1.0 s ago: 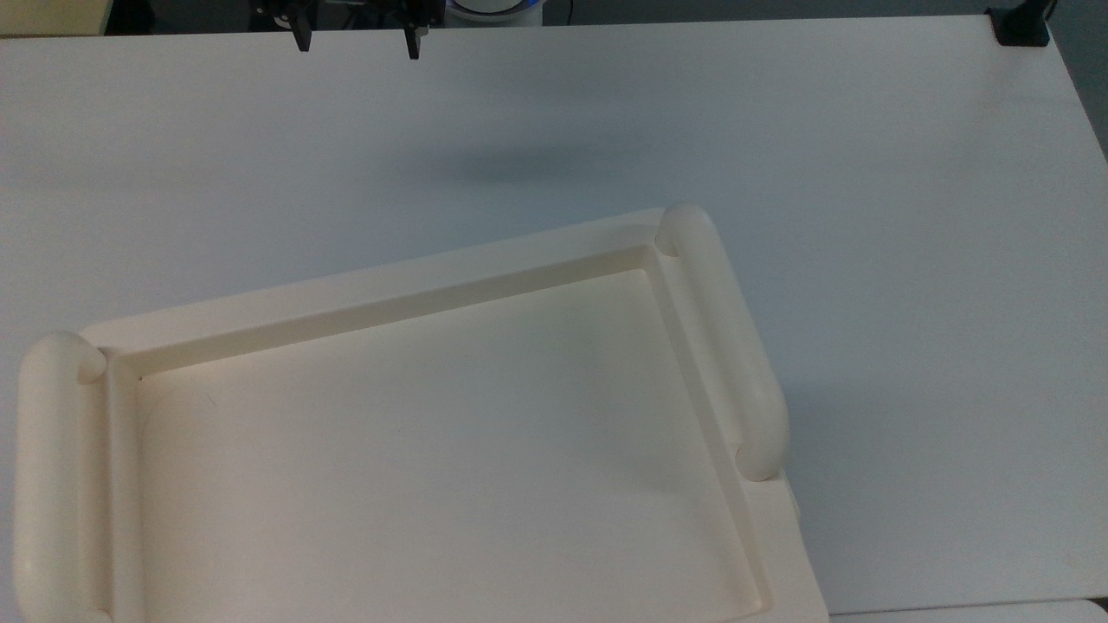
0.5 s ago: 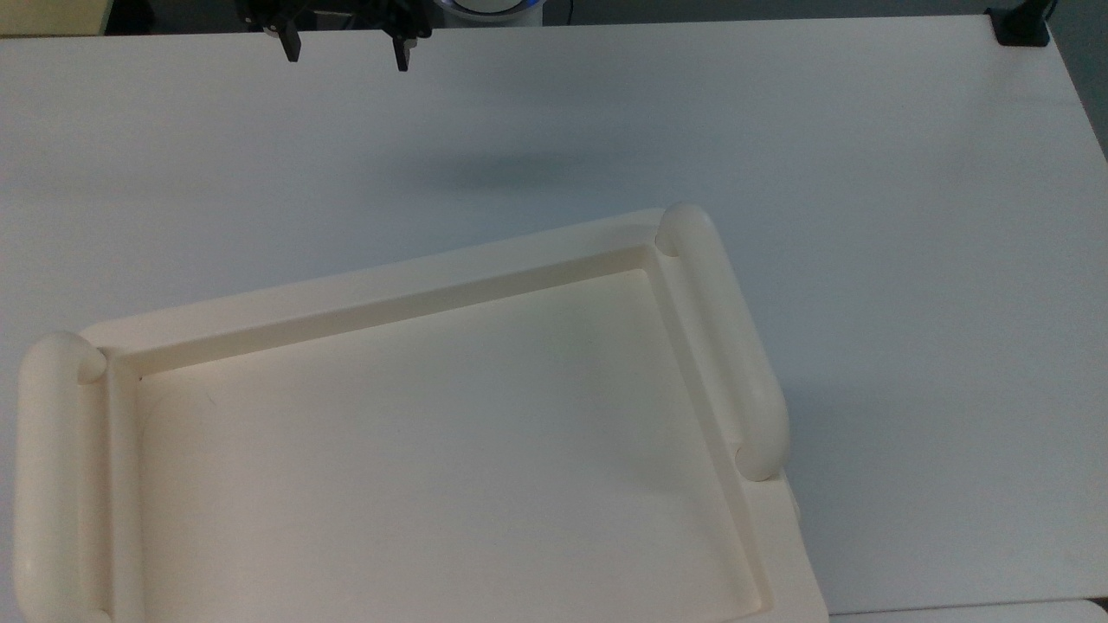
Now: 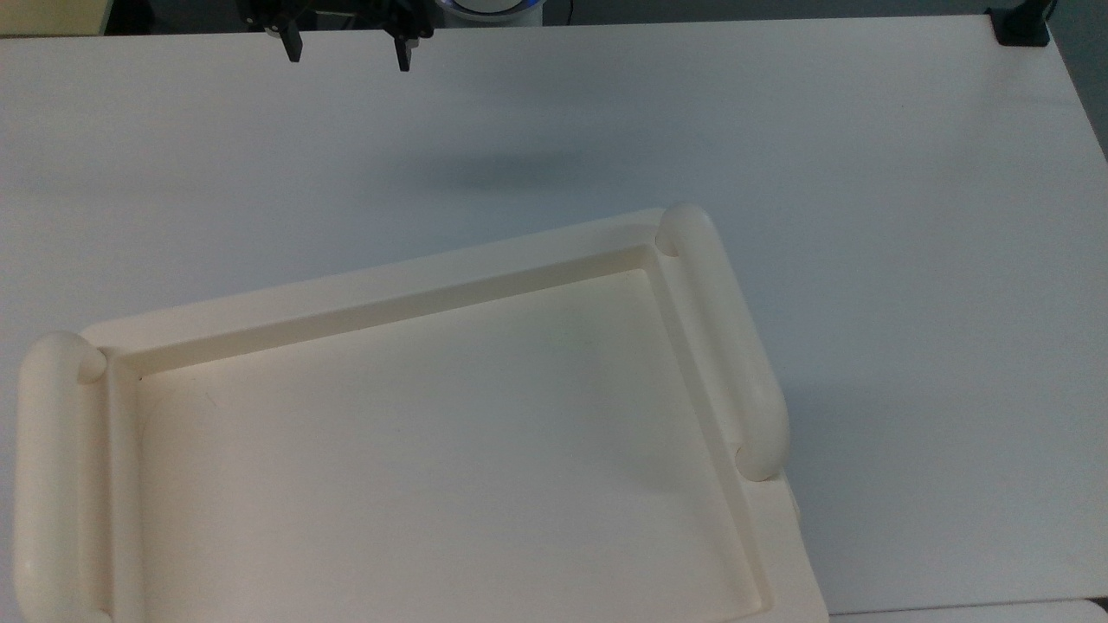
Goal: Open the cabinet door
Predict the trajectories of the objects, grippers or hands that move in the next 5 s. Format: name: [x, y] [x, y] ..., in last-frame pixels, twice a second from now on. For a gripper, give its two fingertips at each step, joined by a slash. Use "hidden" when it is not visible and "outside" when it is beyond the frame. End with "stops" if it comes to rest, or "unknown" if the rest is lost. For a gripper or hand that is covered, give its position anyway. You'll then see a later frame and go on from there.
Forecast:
cream cabinet door: hidden hidden hidden hidden hidden hidden hidden hidden hidden [374, 277] [304, 232]
gripper: [305, 62]/[404, 71] [313, 63]/[412, 73] [268, 54]/[366, 65] [301, 124]/[410, 121] [403, 226]/[518, 217] [508, 258]/[622, 250] [514, 313]/[607, 313] [551, 329]/[581, 329] [543, 318]/[572, 318] [501, 229]/[521, 229] [308, 86]/[362, 88]

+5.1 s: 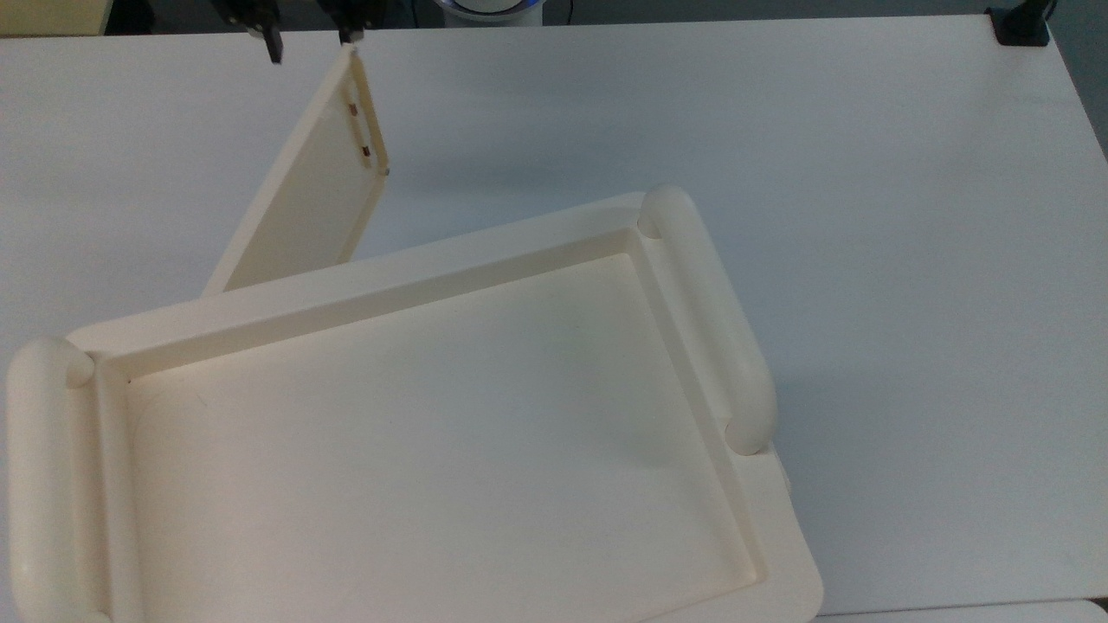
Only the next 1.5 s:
cream cabinet door: [294, 225] [227, 214] [185, 221] [170, 227]
gripper: [288, 63]/[350, 66] outside outside/[386, 8] [298, 22]/[397, 32]

